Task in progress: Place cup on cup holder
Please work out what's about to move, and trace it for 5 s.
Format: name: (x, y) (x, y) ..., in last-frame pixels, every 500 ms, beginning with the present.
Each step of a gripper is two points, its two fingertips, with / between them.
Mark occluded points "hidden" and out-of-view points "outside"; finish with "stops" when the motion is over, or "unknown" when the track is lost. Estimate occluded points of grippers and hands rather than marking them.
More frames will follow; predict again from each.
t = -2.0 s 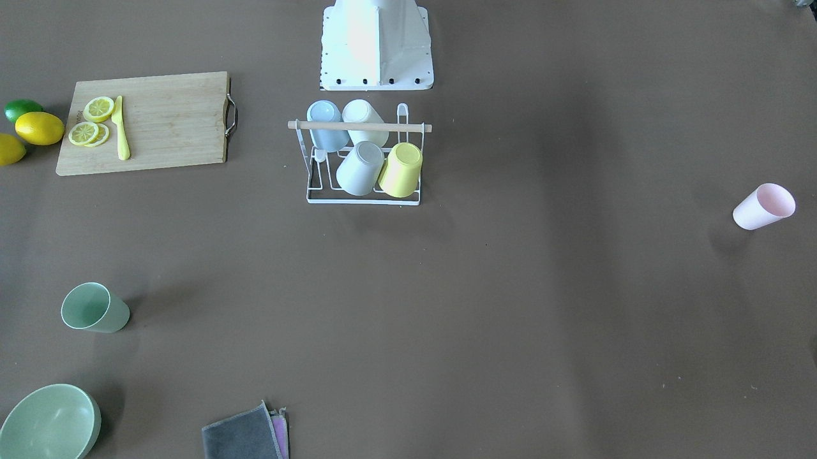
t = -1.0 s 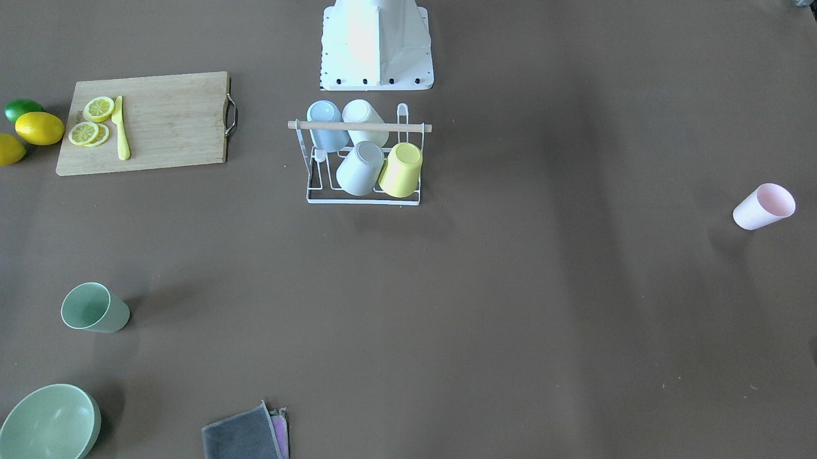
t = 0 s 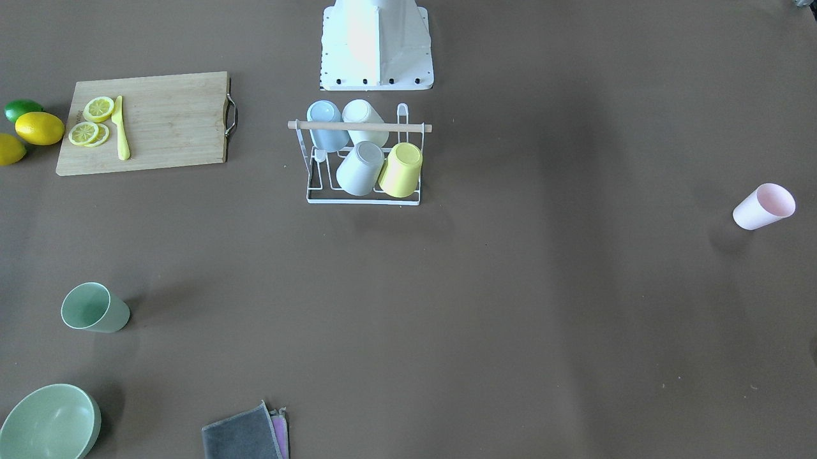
robot's left gripper: outside outside outside/(769, 182) (782, 212)/(727, 191) (777, 216)/(730, 189) (785, 224)/(746, 192) (762, 229)/(733, 194) (754, 223)/(730, 188) (767, 222)/(744, 186) (774, 225)/(752, 188) (776, 224)/(754, 188)
robot's right gripper: outside outside outside outside outside outside outside outside outside outside (43, 244)/outside

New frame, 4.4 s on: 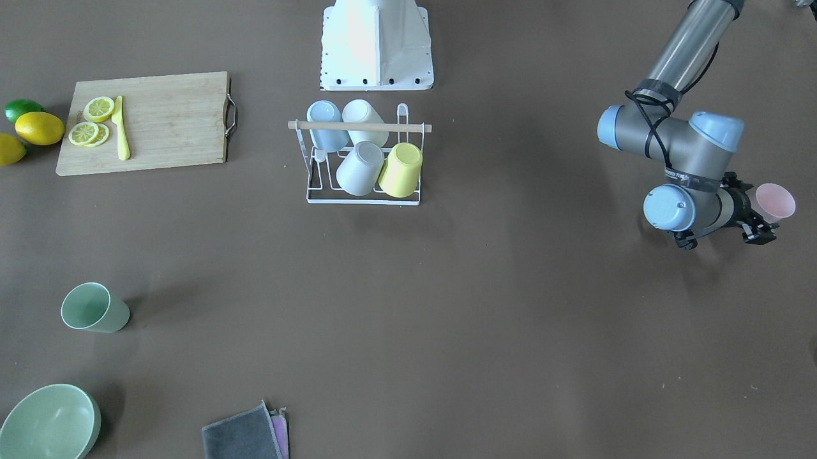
pink cup: (763, 207) (765, 206) (767, 205) (768, 204) (768, 206) (767, 207) (769, 207) (772, 206) (772, 207) (779, 210) (789, 214)
robot's left gripper: (773, 225)/(751, 188) (775, 224)/(753, 188) (779, 222)/(757, 187) (784, 219)/(761, 184) (787, 221)/(764, 186) (788, 224)/(763, 190) (789, 223)/(763, 190) (793, 220)/(767, 187) (789, 221)/(766, 191) (793, 223)/(771, 199) (813, 229)/(785, 204)
robot's right gripper: outside (6, 242)/outside (93, 241)/(28, 256) (123, 249)/(63, 272) (119, 258)/(62, 287) (125, 276)/(69, 310) (139, 289)/(87, 324) (134, 281)/(88, 323) (125, 278)/(87, 324) (116, 289)/(88, 340) (121, 287)/(100, 338)

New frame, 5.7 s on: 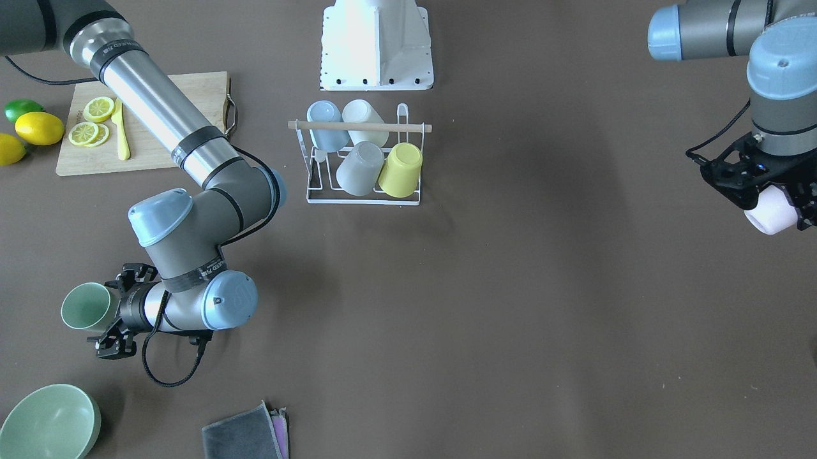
pink cup: (777, 207) (751, 216) (723, 224) (670, 195) (595, 137) (520, 78) (447, 34) (415, 31) (400, 42) (400, 51) (400, 60)
mint green cup: (94, 309) (94, 309) (94, 308) (92, 302) (90, 292) (87, 282) (129, 267) (169, 251) (204, 236) (228, 221) (252, 207)
robot's left gripper: (803, 225)/(770, 201) (775, 238)/(742, 215) (753, 253)/(718, 231) (702, 255)/(665, 233) (629, 207)/(594, 188) (513, 104)/(492, 81) (430, 45)/(424, 15) (387, 47)/(386, 22) (385, 52)/(386, 36) (386, 62)/(387, 46) (387, 72)/(388, 56)
robot's right gripper: (111, 287)/(96, 337) (108, 288)/(94, 338) (107, 286)/(96, 336) (107, 287)/(96, 333) (106, 289)/(96, 327) (105, 271)/(92, 311) (140, 241)/(124, 280) (180, 224)/(164, 262) (216, 218)/(195, 255) (241, 203)/(217, 242) (256, 200)/(231, 240)

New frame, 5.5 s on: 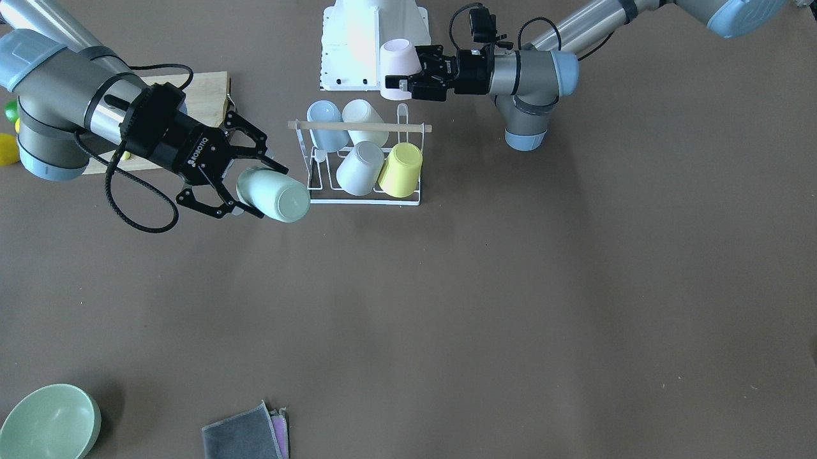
pink cup: (400, 69) (400, 77) (400, 85) (400, 93) (400, 104) (401, 115) stops
mint green cup: (273, 194) (288, 178) (303, 162) (318, 147) (319, 145) (320, 144) (319, 143) (319, 150) (320, 166) stops
robot's left gripper: (386, 80)/(387, 62) (388, 91)/(388, 72) (388, 99)/(388, 80) (387, 106)/(386, 86) (387, 109)/(386, 90) (388, 110)/(387, 89) (391, 113)/(389, 86) (390, 111)/(387, 83) (386, 129)/(380, 98) (412, 177)/(398, 142) (484, 242)/(458, 209)
robot's right gripper: (288, 176)/(266, 216) (311, 139)/(293, 178) (323, 132)/(304, 166) (330, 131)/(311, 162) (333, 131)/(313, 160) (334, 128)/(316, 157) (331, 128)/(313, 157) (329, 128)/(310, 158) (325, 122)/(300, 161) (278, 115)/(254, 156) (182, 131)/(153, 174)

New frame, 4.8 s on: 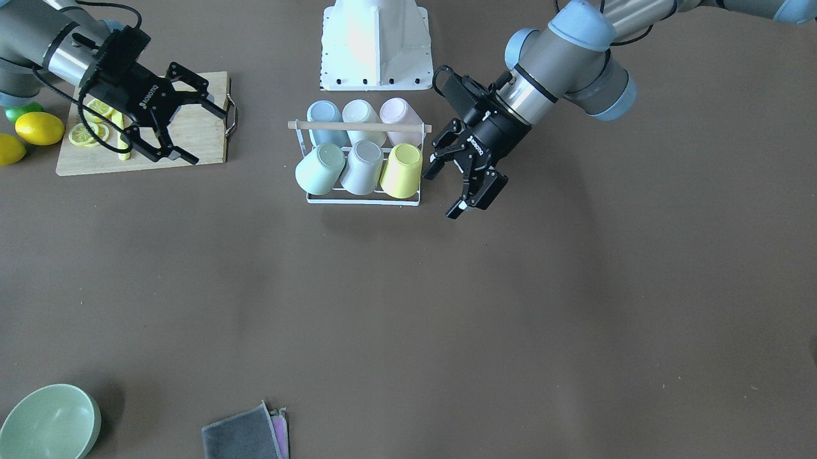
robot's left gripper: (447, 213)/(426, 178) (538, 266)/(505, 239) (649, 271)/(603, 252) (749, 255)/(689, 238) outside/(781, 196) outside outside outside stops
robot's right gripper: (229, 119)/(204, 161) (118, 150)/(78, 190) (10, 181)/outside outside outside outside outside outside outside stops

